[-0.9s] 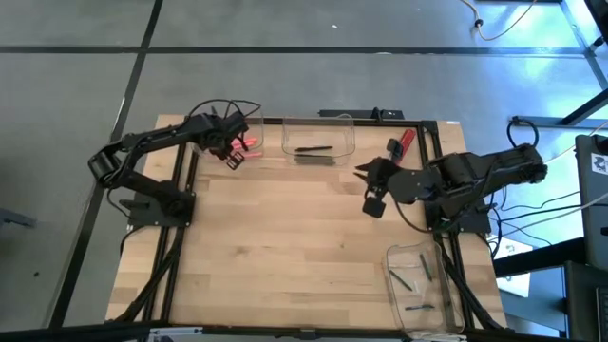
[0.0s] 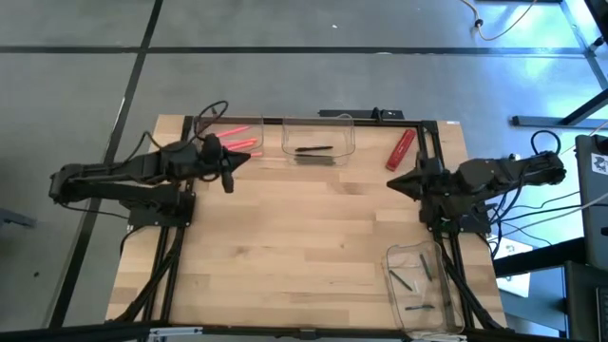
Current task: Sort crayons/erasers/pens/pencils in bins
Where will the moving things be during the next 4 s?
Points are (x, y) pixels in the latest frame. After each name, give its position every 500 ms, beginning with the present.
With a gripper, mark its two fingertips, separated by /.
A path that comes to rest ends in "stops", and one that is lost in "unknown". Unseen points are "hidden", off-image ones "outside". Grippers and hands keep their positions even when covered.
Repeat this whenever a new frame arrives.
robot's left gripper: (251, 156)/(251, 156) (240, 163)/(240, 163) (234, 167)/(234, 167) (241, 177)/(241, 177) stops
robot's right gripper: (386, 183)/(386, 183) (398, 181)/(398, 181) (400, 183)/(400, 183) (388, 191)/(388, 190) (384, 184)/(384, 184) stops

